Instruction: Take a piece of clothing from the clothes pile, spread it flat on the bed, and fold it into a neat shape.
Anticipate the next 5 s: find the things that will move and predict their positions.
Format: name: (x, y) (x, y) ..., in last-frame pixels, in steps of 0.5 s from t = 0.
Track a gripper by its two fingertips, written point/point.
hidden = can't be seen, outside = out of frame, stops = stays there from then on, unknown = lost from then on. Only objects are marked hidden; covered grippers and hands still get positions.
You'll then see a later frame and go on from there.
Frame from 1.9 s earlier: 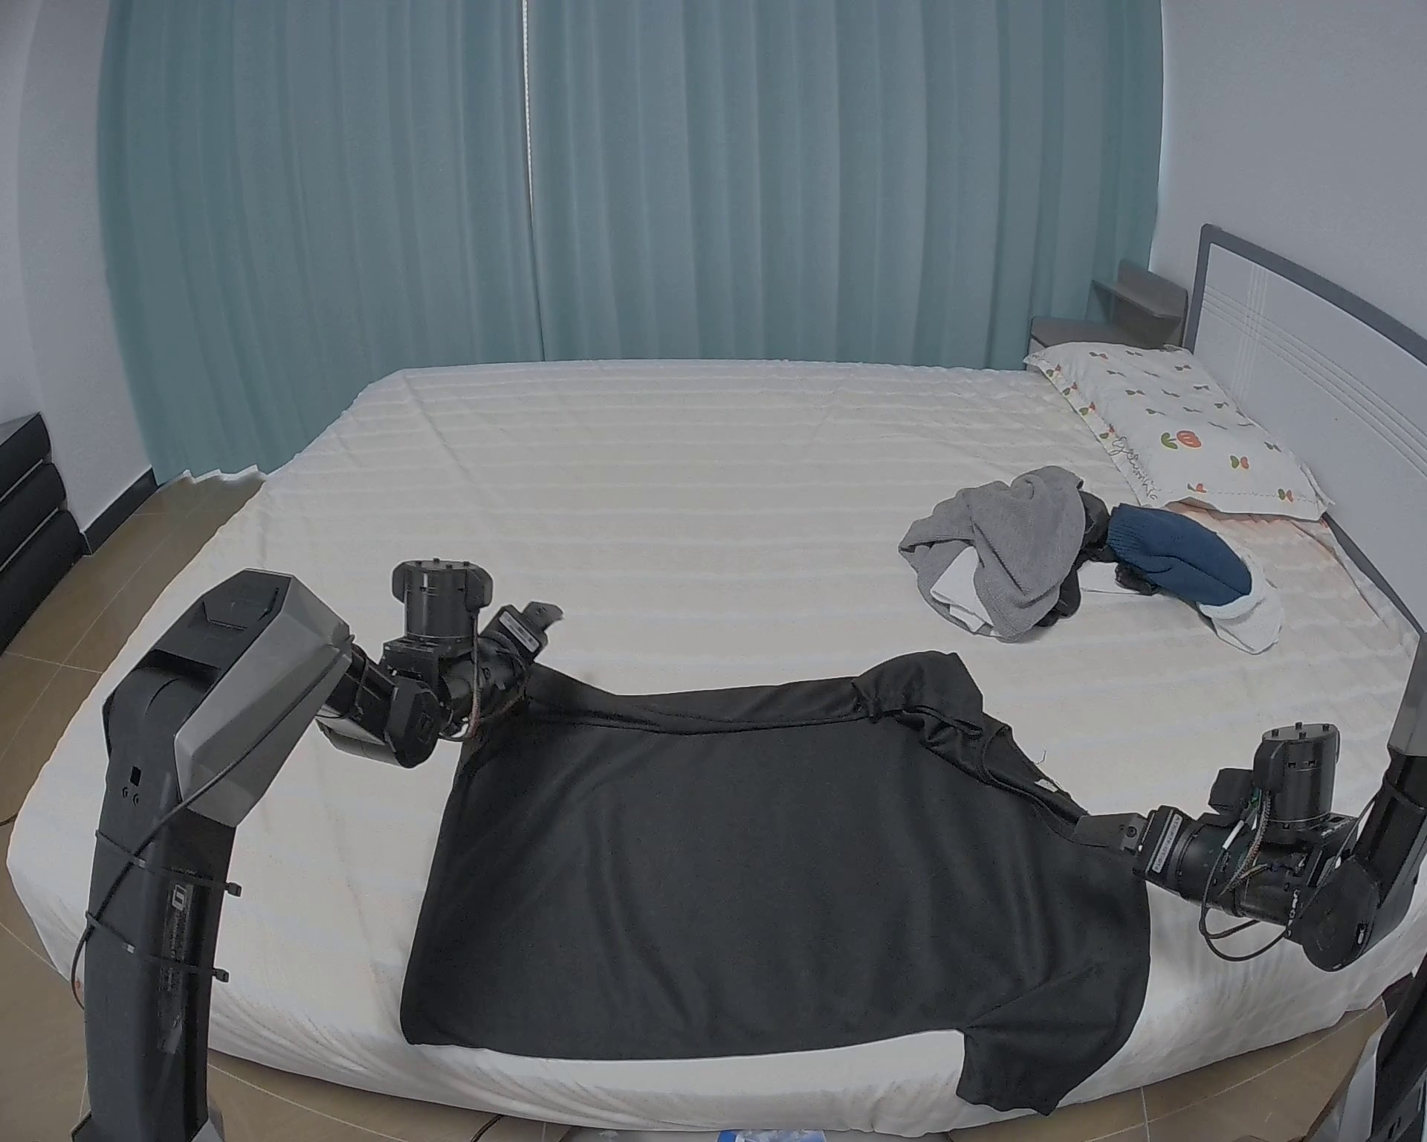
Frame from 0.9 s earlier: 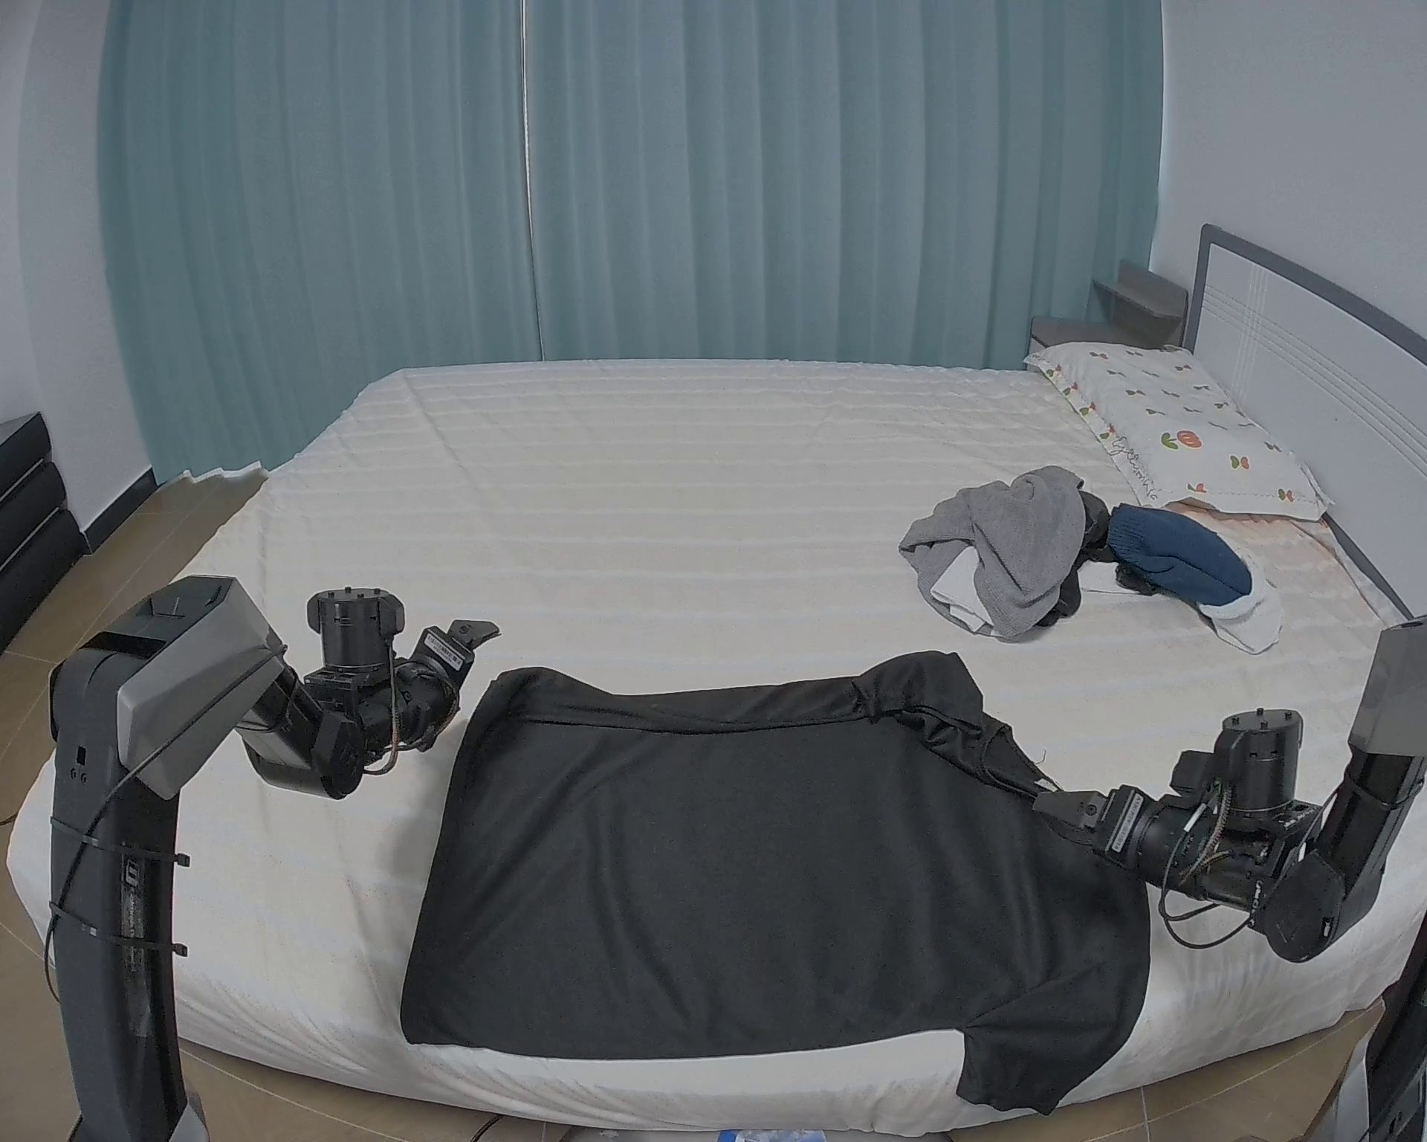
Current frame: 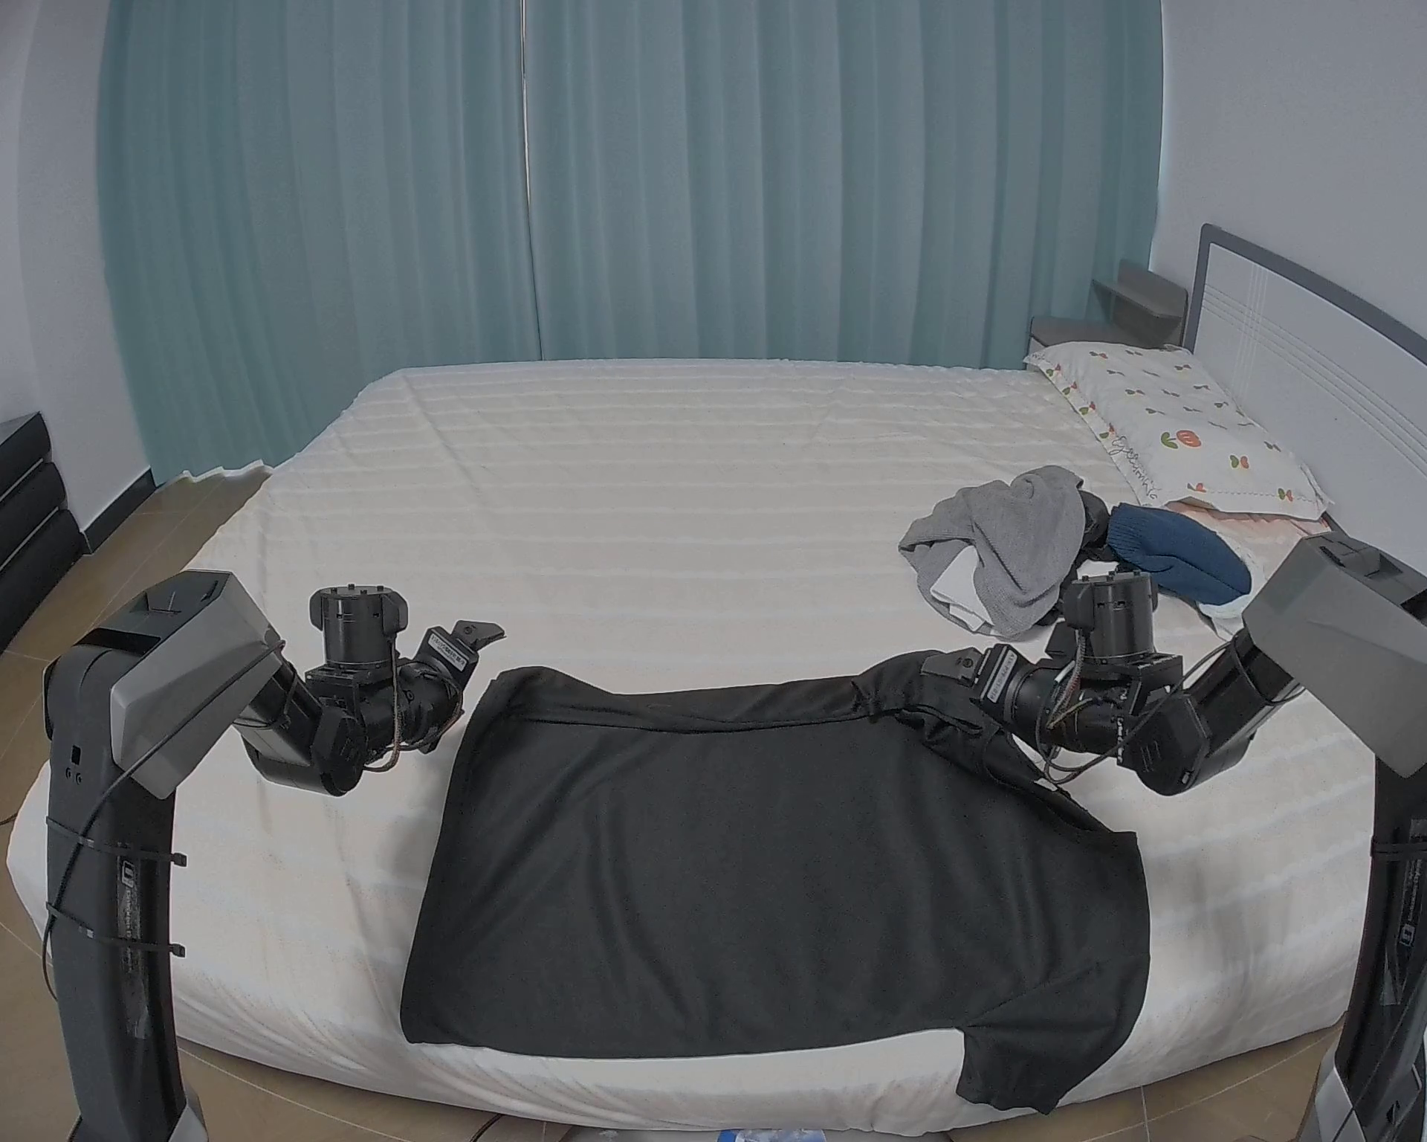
black T-shirt: (783, 872) (783, 872) (783, 871) (780, 852) (778, 841) (778, 841) (778, 841) (775, 834) (771, 826) (772, 823) (773, 799)
robot's left gripper: (459, 710)/(498, 635) (461, 710)/(500, 636) (462, 712)/(501, 639) (463, 711)/(502, 638) (465, 695)/(503, 622) (474, 684)/(513, 614) (504, 691)/(537, 645) (473, 644)/(476, 640) (449, 629)/(451, 625) (422, 672)/(464, 604) (418, 778)/(468, 705)
robot's right gripper: (926, 657)/(991, 708) (874, 682)/(942, 729) (881, 671)/(947, 719) (973, 565)/(977, 569) (996, 668)/(999, 670) (1004, 698)/(1063, 747) (1043, 760)/(1100, 816) (1052, 790)/(1115, 837) (1063, 820)/(1128, 863) (1067, 824)/(1132, 866) (1078, 837)/(1142, 881)

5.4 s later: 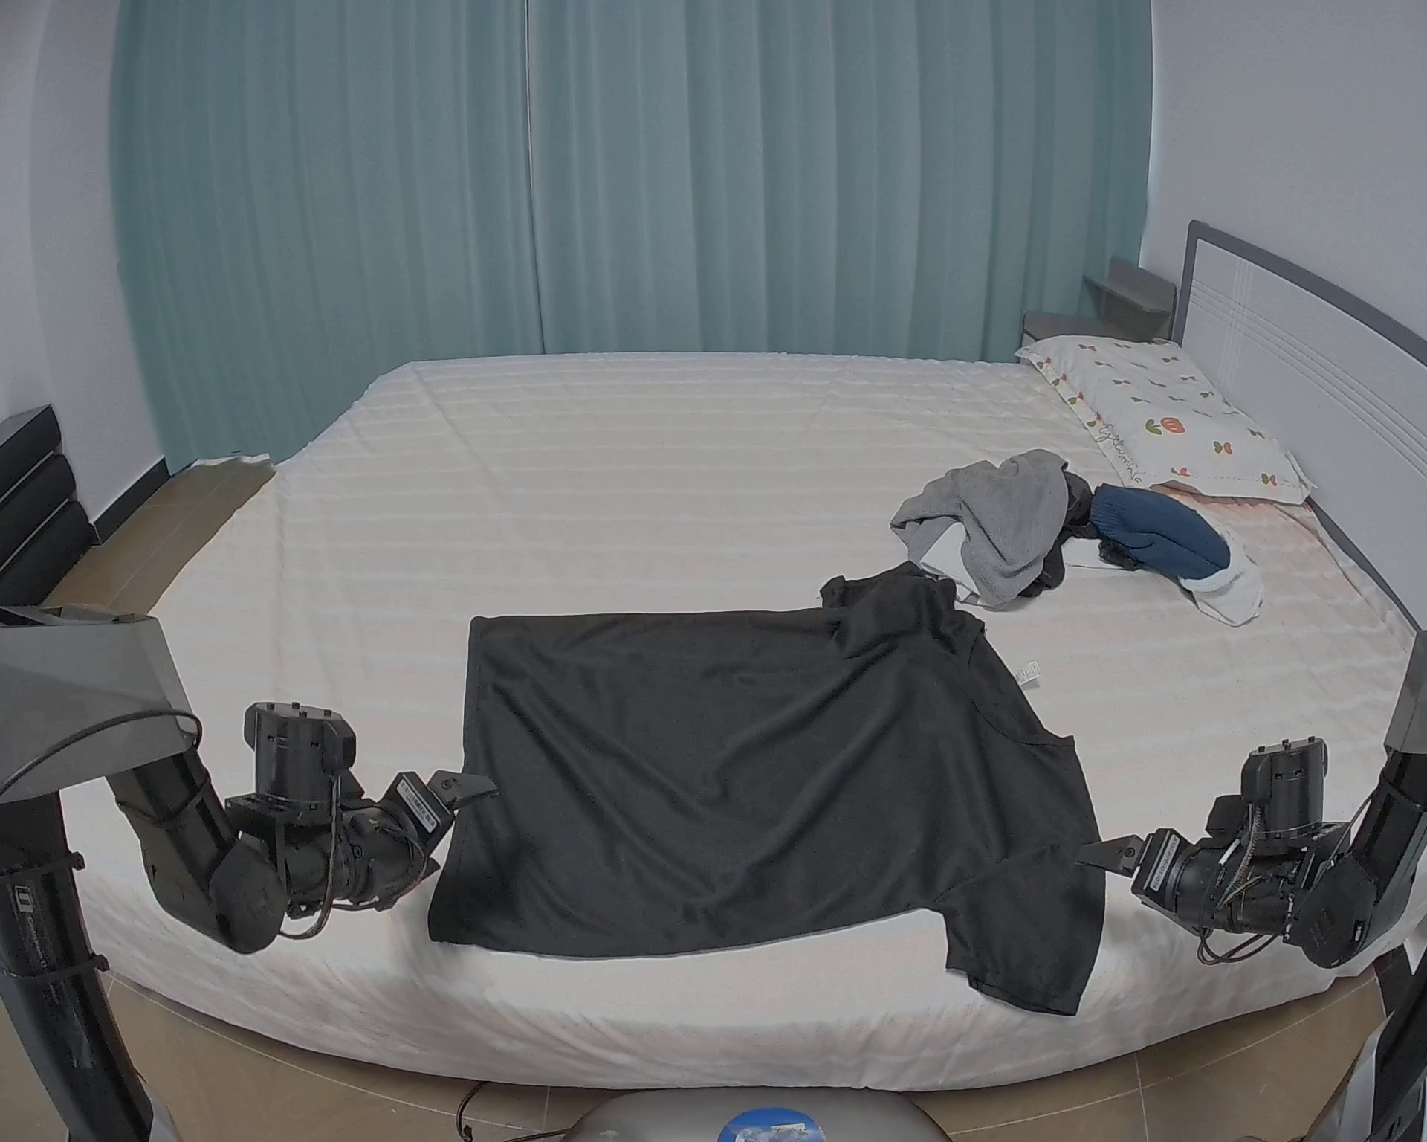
black T-shirt: (774, 781) (774, 772) (774, 772) (773, 770) (771, 767) (771, 767) (769, 773) (768, 793) (767, 806) stops
robot's left gripper: (438, 868)/(494, 796) (429, 925)/(504, 876) (435, 913)/(510, 864) (463, 903)/(467, 901) (458, 902)/(462, 900) (455, 898)/(460, 896) (437, 906)/(441, 904) (417, 929)/(422, 928) (408, 973)/(414, 973) (371, 958)/(464, 951) (371, 899)/(453, 867)
robot's right gripper: (1086, 846)/(1147, 889) (1088, 850)/(1149, 892) (1085, 854)/(1147, 895) (1067, 872)/(1132, 910) (1033, 886)/(1096, 926) (1059, 917)/(1072, 925) (1081, 957)/(1086, 958) (1069, 1012)/(1074, 1012) (1072, 1041)/(1077, 1040) (1046, 980)/(1130, 982) (1074, 896)/(1148, 917)

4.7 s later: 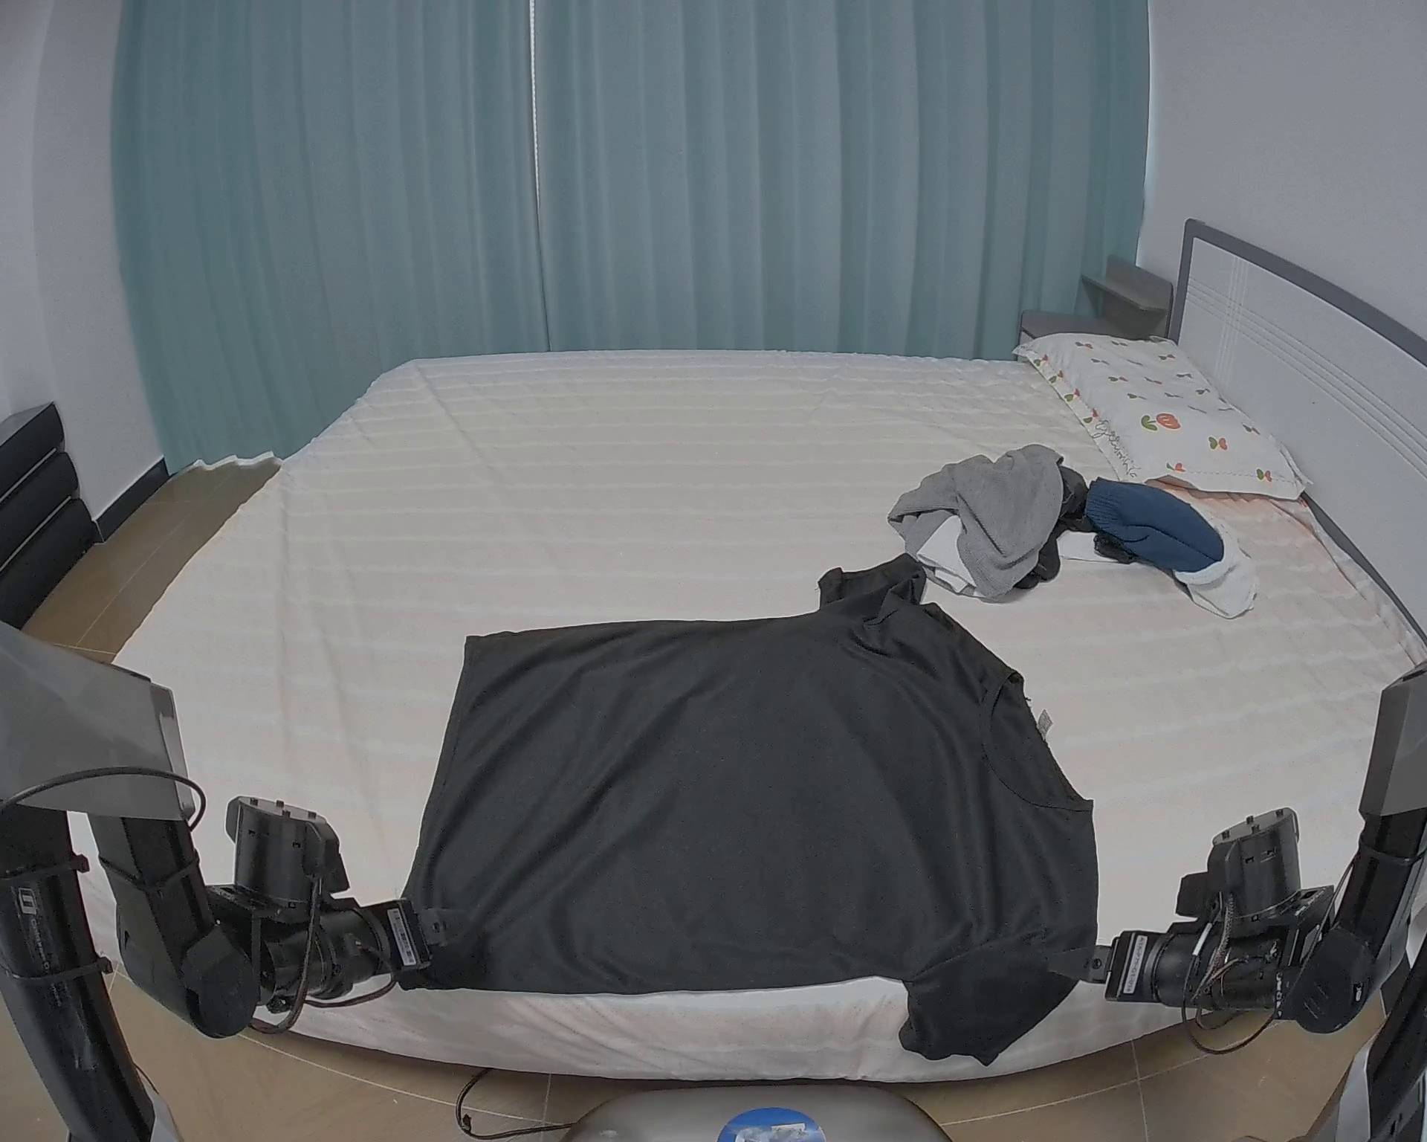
black T-shirt: (767, 814) (771, 812) (792, 831) (802, 851) (803, 873) (803, 883) (803, 883) (803, 883) (803, 883) (799, 878) (796, 873)
robot's left gripper: (373, 930)/(461, 909) (370, 892)/(452, 859) (388, 888)/(462, 842) (394, 887)/(466, 839) (395, 888)/(467, 841) (403, 839)/(470, 784) (445, 704)/(509, 645) (468, 700)/(528, 647) (479, 704)/(533, 657) (491, 662)/(494, 659) (475, 639)/(478, 636)
robot's right gripper: (1060, 942)/(1140, 952) (1075, 873)/(1146, 899) (1073, 855)/(1140, 889) (1070, 848)/(1137, 883) (1070, 848)/(1136, 883) (1069, 846)/(1135, 882) (1071, 835)/(1132, 876) (1066, 836)/(1128, 878) stops

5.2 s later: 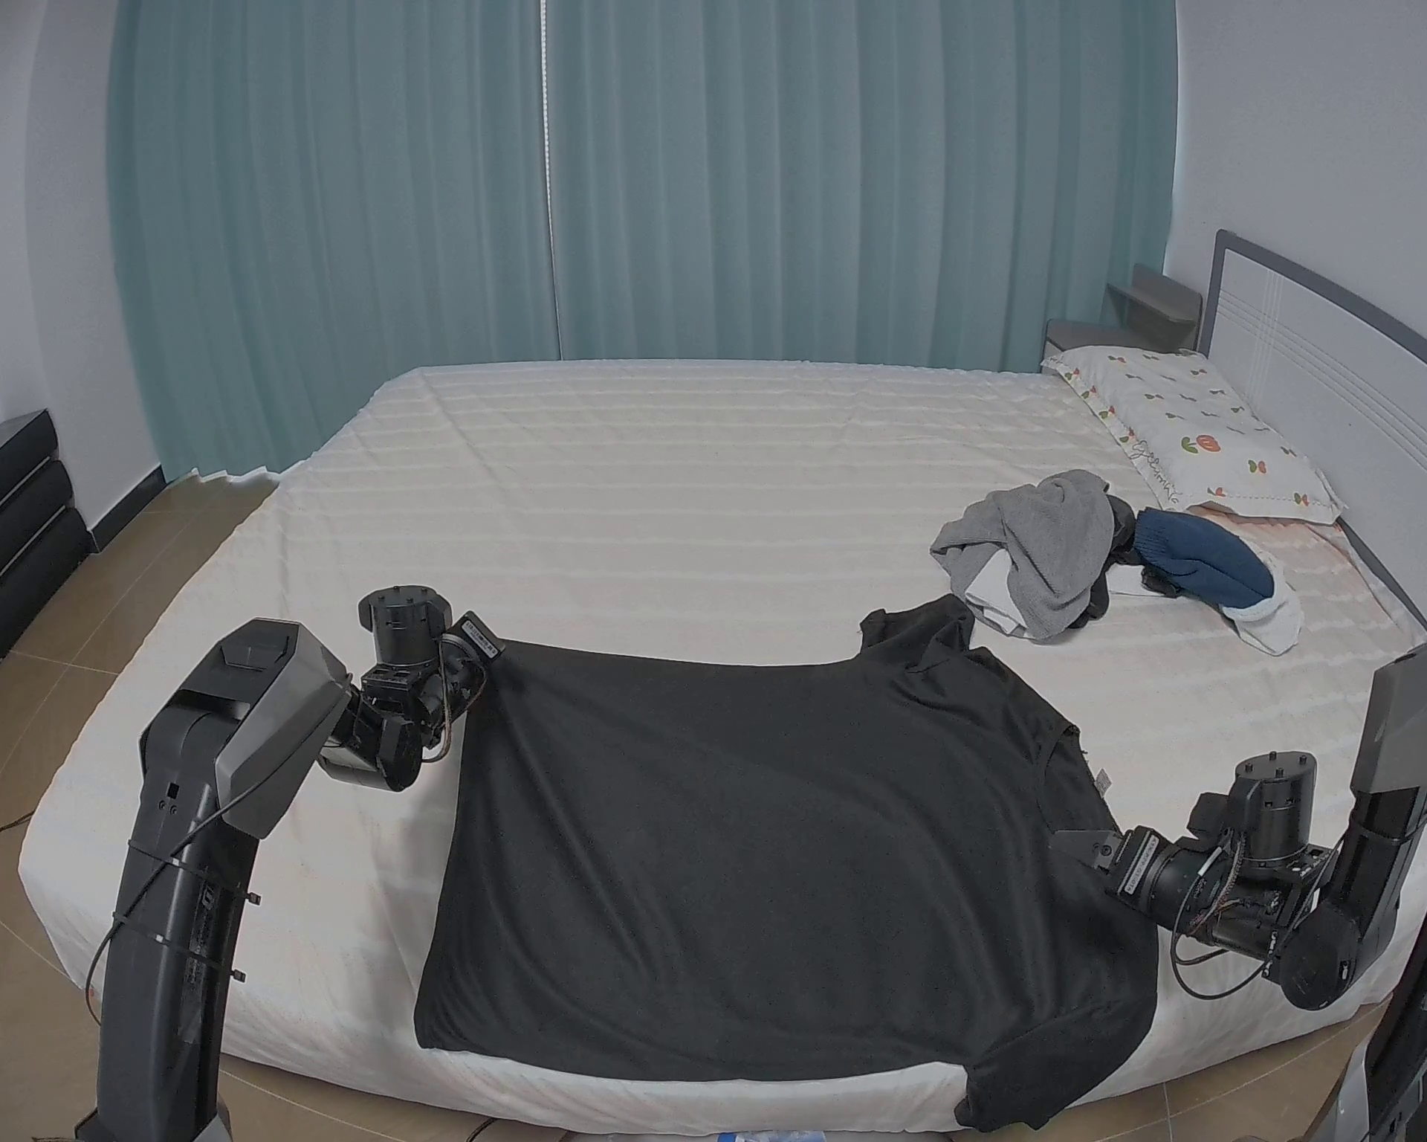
robot's left gripper: (469, 639)/(472, 636) (465, 644)/(469, 640) (442, 682)/(495, 627) (438, 698)/(491, 642) stops
robot's right gripper: (1060, 829)/(1122, 870) (1063, 807)/(1123, 851) (1049, 698)/(1112, 738) (1017, 637)/(1080, 671) (988, 646)/(1050, 676) (1010, 654)/(1013, 656) (1035, 644)/(1038, 646) (996, 629)/(1054, 666) (996, 651)/(1031, 672) (1024, 653)/(1027, 655) (1039, 642)/(1043, 644)

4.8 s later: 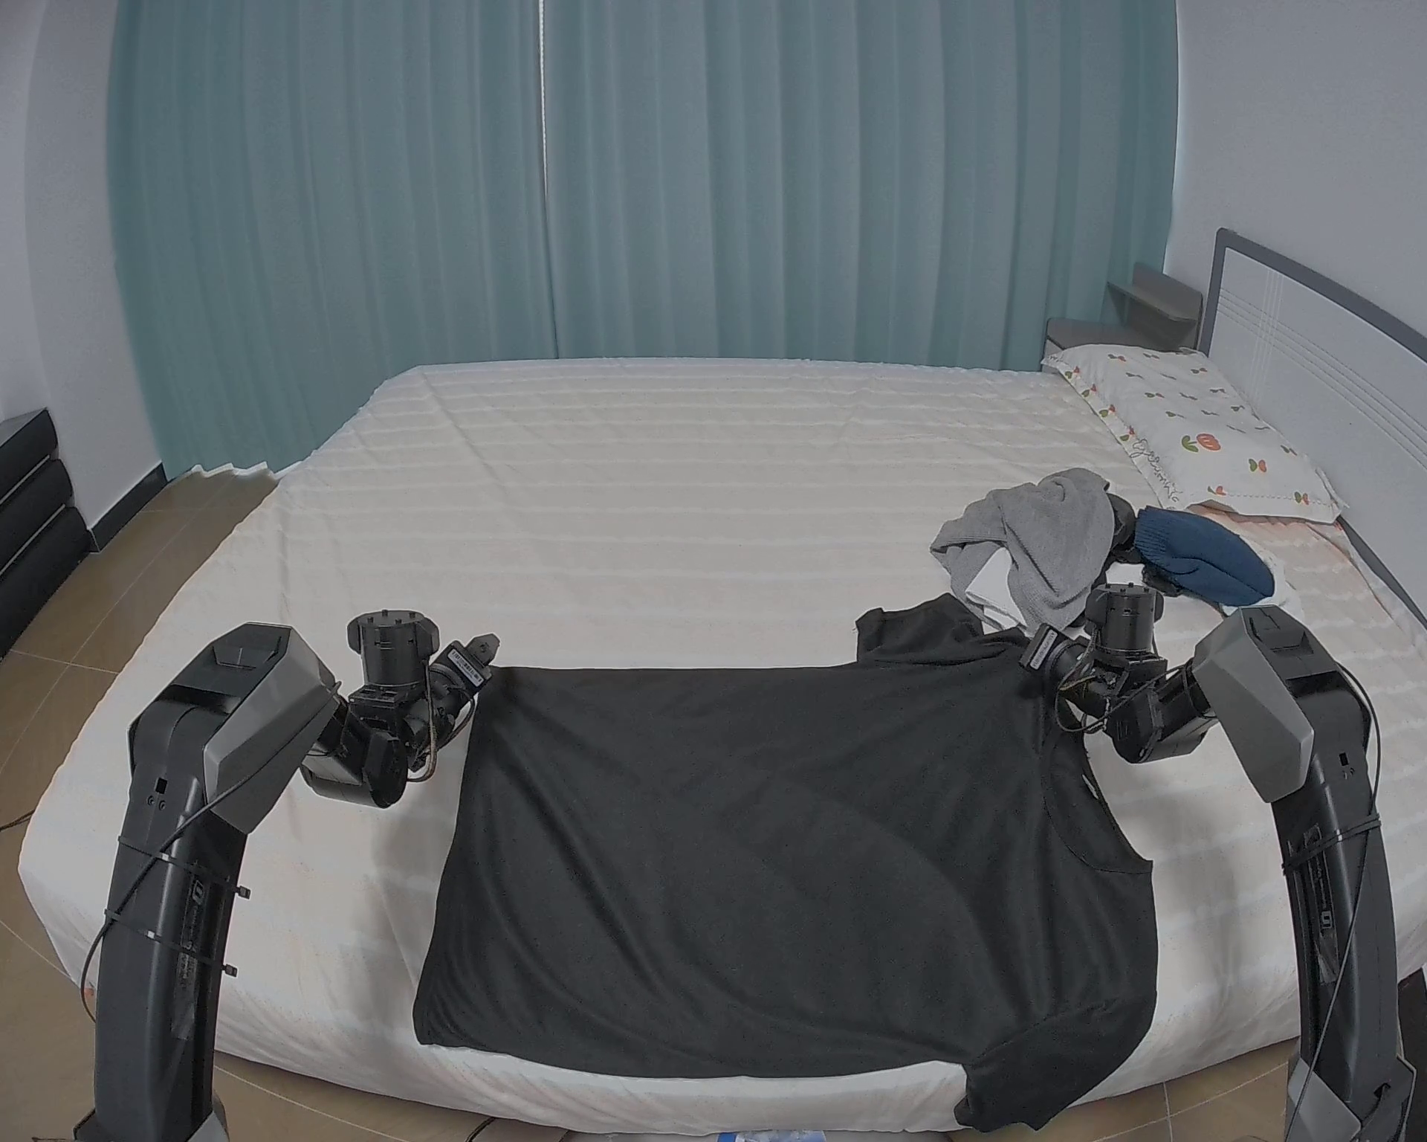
black T-shirt: (796, 872) (796, 872) (796, 872) (798, 855) (798, 850) (798, 853) (798, 856) (798, 856) (798, 856) (800, 812) (803, 805)
robot's left gripper: (443, 699)/(495, 644) (458, 692)/(510, 637) (498, 669)/(502, 665) (482, 645)/(485, 642) (485, 652)/(488, 649) (471, 674)/(509, 634) (440, 675)/(492, 617) (429, 701)/(487, 633) (419, 888)/(480, 813) (437, 916)/(493, 842) (441, 933)/(496, 857)
robot's right gripper: (1040, 641)/(1043, 643) (1038, 643)/(1041, 645) (1037, 641)/(1040, 644) (1050, 605)/(1053, 607) (1048, 600)/(1051, 602) (1028, 607)/(1071, 634) (1038, 641)/(1100, 678) (1071, 685)/(1138, 724) (1091, 821)/(1151, 861) (1098, 853)/(1154, 893) (1094, 862)/(1150, 901)

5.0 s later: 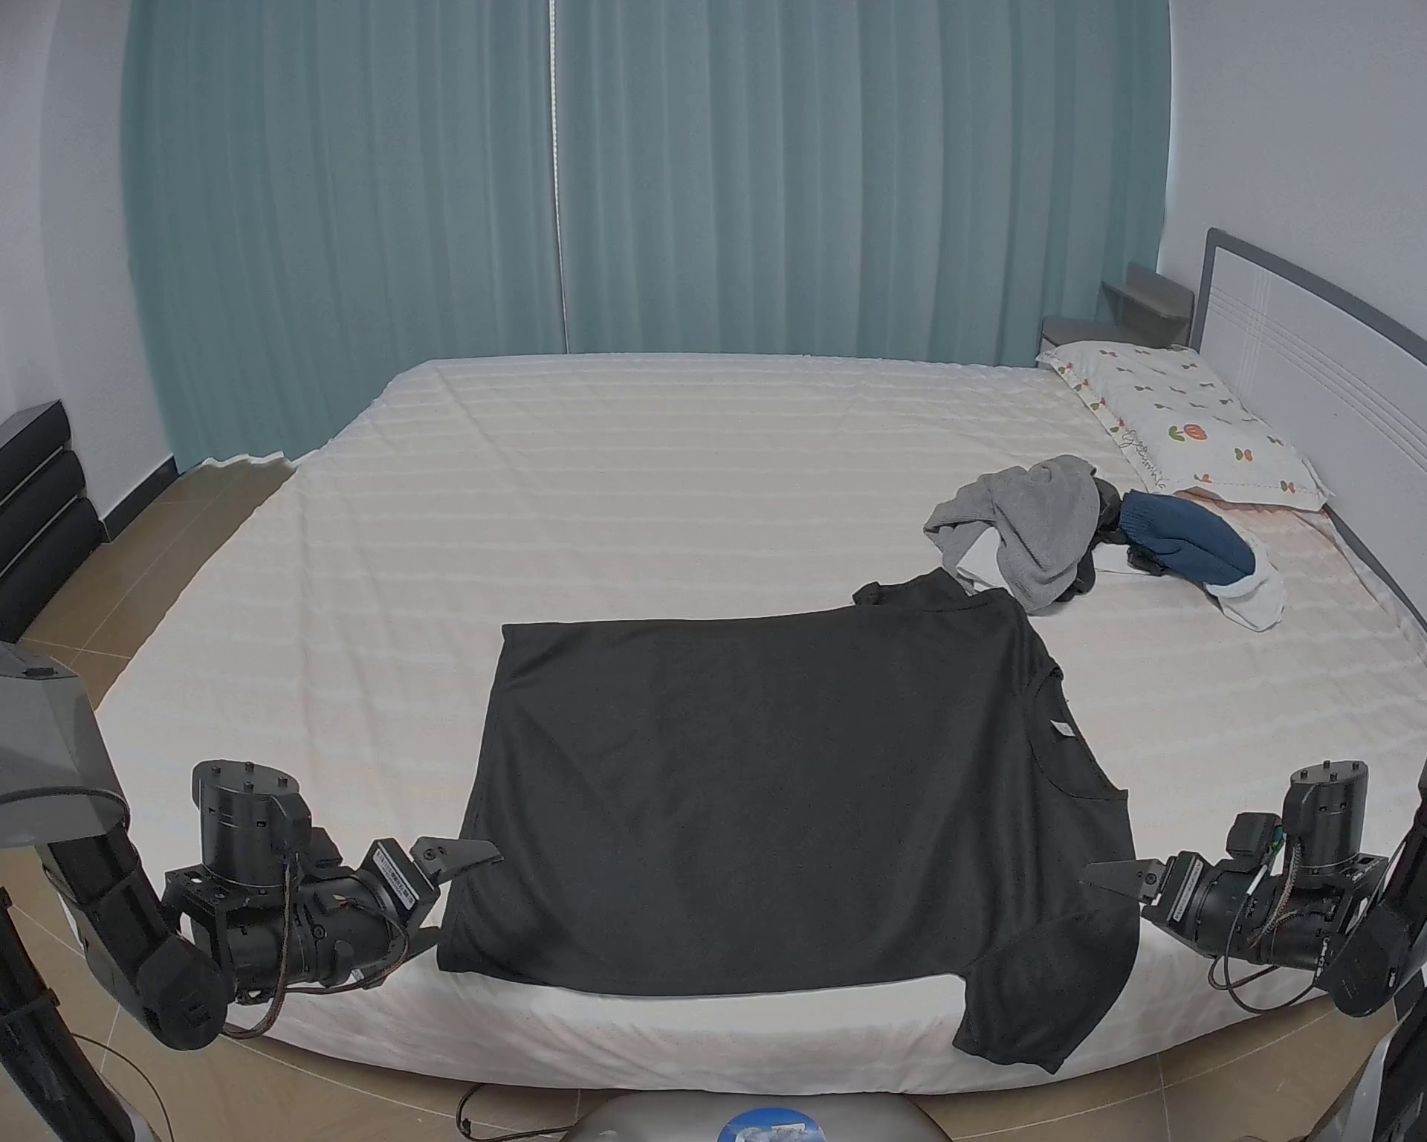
black T-shirt: (803, 805) (778, 810) stops
robot's left gripper: (441, 933)/(496, 857) (419, 953)/(490, 900) (395, 975)/(470, 929) (416, 967)/(442, 951) (412, 992)/(417, 991) (397, 1004)/(402, 1002) (400, 996)/(405, 995) (385, 1004)/(462, 978) (410, 967)/(486, 938) (406, 991)/(486, 973) (407, 994)/(489, 982)

